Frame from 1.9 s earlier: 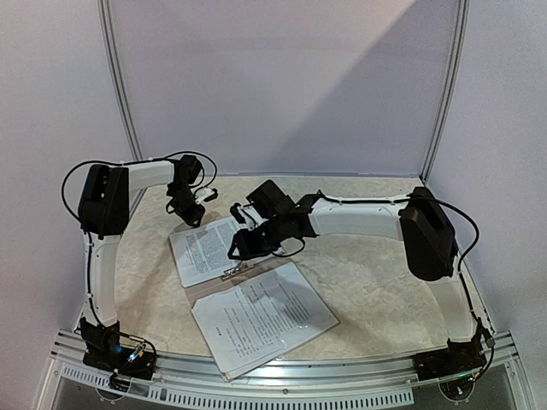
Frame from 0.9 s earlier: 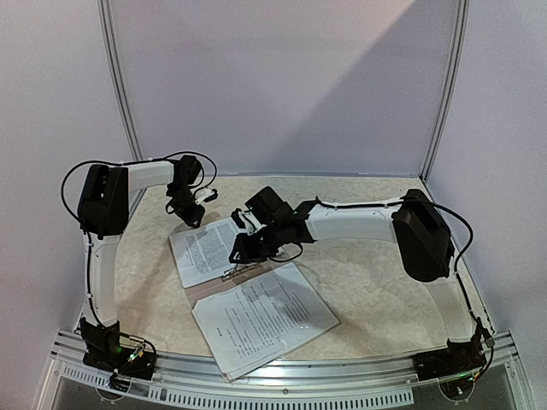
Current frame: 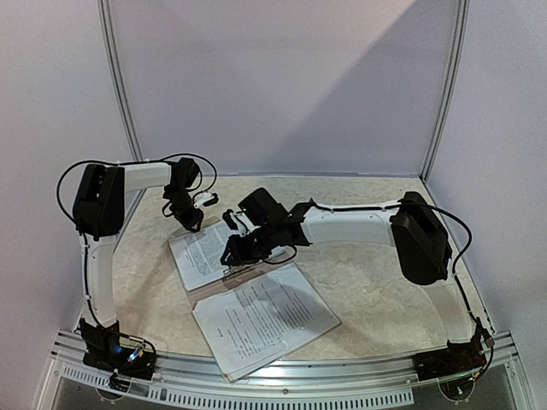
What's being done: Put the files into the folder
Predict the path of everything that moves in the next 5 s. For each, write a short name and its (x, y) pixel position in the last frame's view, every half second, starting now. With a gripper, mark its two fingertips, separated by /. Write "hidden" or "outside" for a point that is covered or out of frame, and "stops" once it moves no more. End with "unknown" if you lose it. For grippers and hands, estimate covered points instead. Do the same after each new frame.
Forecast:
robot's left gripper: (193, 227)/(198, 232) (191, 224)/(198, 231) (188, 222)/(196, 231) (191, 210)/(199, 218) (198, 218)/(205, 226) (204, 238)/(210, 246) (204, 247)/(211, 255) (204, 249)/(210, 257) (205, 254)/(211, 261) stops
robot's right gripper: (222, 263)/(227, 262) (226, 261)/(233, 261) (231, 259)/(239, 257) (235, 250)/(243, 249) (239, 254)/(245, 253) (242, 255)/(244, 255) (241, 256)/(245, 255) (241, 257)/(243, 256) (243, 260)/(244, 260) stops

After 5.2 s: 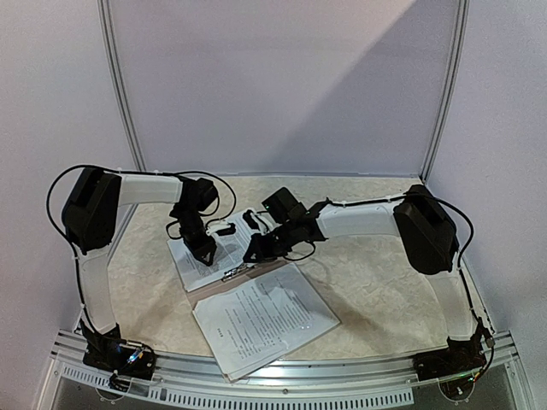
brown clip folder: (246, 283) (246, 283) (246, 283) (246, 283) (247, 281) (248, 279) (250, 276) (251, 274) (253, 270) stops
robot's right gripper: (247, 261)/(248, 261) (246, 261)/(247, 261) (248, 262)/(249, 262) (250, 262)/(251, 262) (250, 262)/(252, 262) (250, 258)/(252, 258) (251, 257)/(254, 257) (252, 254)/(255, 254) (253, 251)/(255, 251) stops

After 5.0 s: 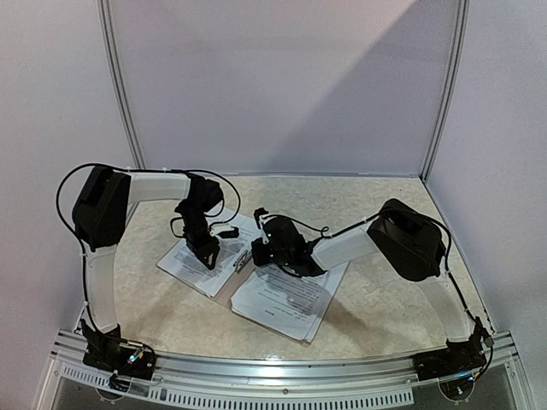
brown clip folder: (256, 270) (255, 275) (253, 279) (252, 283) (251, 284) (251, 284) (251, 284) (251, 284) (250, 285) (247, 287) (246, 289)
white sheet with dense text: (218, 249) (221, 249) (223, 249) (225, 250) (225, 250) (225, 250) (225, 250) (225, 250) (231, 250) (250, 248) (259, 248)
robot's left gripper: (207, 264)/(213, 270) (208, 264)/(214, 270) (208, 264)/(214, 270) (208, 264)/(214, 270) (208, 264)/(214, 270) (209, 264)/(214, 270) (210, 241)/(217, 250) (152, 280)/(159, 290) (171, 261)/(175, 273) (204, 226)/(208, 238) (231, 217)/(234, 231)
robot's right gripper: (256, 251)/(257, 250) (256, 253)/(258, 253) (255, 258)/(258, 257) (254, 262)/(258, 261) (253, 263)/(256, 262) (256, 251)/(262, 248) (273, 234)/(283, 228) (308, 248)/(317, 246) (303, 265)/(310, 264) (299, 309)/(306, 307) (285, 305)/(298, 297)

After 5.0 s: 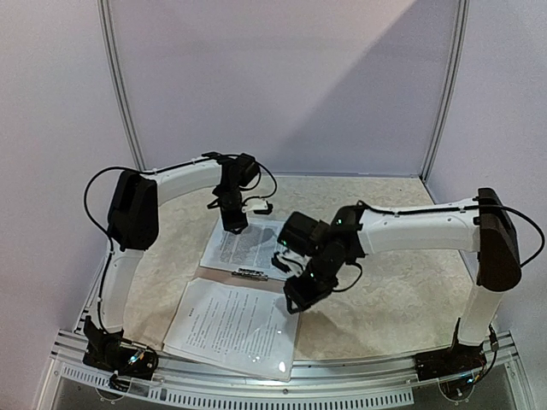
brown clip folder: (246, 289) (246, 289) (252, 279) (266, 262) (282, 264) (290, 278) (291, 281) (293, 281) (296, 277) (300, 273) (297, 261)
white sheet with dense text: (259, 248) (259, 248) (271, 242) (297, 233) (322, 241) (337, 260) (340, 265) (341, 264) (344, 262) (347, 259) (344, 251)
robot's left gripper: (233, 219)/(236, 233) (161, 236)/(167, 252) (154, 259)/(161, 274) (155, 257)/(162, 272) (170, 242)/(178, 255) (174, 259)/(182, 268) (172, 268)/(180, 277) (172, 269)/(180, 278) (177, 248)/(187, 256) (182, 237)/(201, 236) (193, 255)/(210, 244)
robot's right gripper: (290, 312)/(303, 305) (236, 280)/(249, 257) (241, 274)/(248, 260) (268, 243)/(274, 239) (282, 244)/(290, 241) (289, 270)/(303, 266) (289, 265)/(303, 257) (295, 265)/(300, 262) (299, 260)/(303, 259) (303, 252)/(307, 252) (303, 237)/(307, 237)

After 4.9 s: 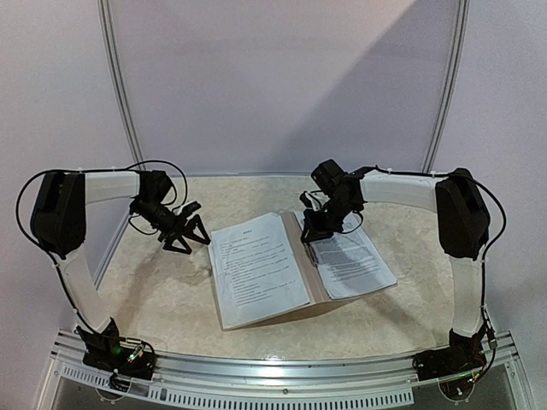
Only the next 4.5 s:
brown clip folder: (297, 262) (296, 254) (299, 255) (305, 256) (309, 255) (308, 254) (305, 253) (287, 253) (276, 255) (278, 260)
white sheet with dense text: (344, 252) (344, 246) (346, 250) (349, 255) (350, 255) (346, 255) (337, 256) (304, 258) (283, 259) hidden
robot's left gripper: (191, 252)/(209, 242) (205, 266)/(220, 251) (224, 262)/(231, 250) (232, 251)/(238, 236) (234, 240)/(240, 225) (244, 231)/(250, 219) (257, 214)/(264, 202) (273, 203)/(280, 194) (289, 231)/(300, 226) (242, 186)/(257, 189)
robot's right gripper: (303, 239)/(307, 239) (304, 224)/(307, 224) (303, 230)/(307, 230) (298, 241)/(309, 243) (354, 220)/(364, 221) (389, 245)/(389, 245) (368, 250)/(370, 250) (324, 256)/(326, 256) (329, 253)/(331, 253) (372, 207)/(386, 208)

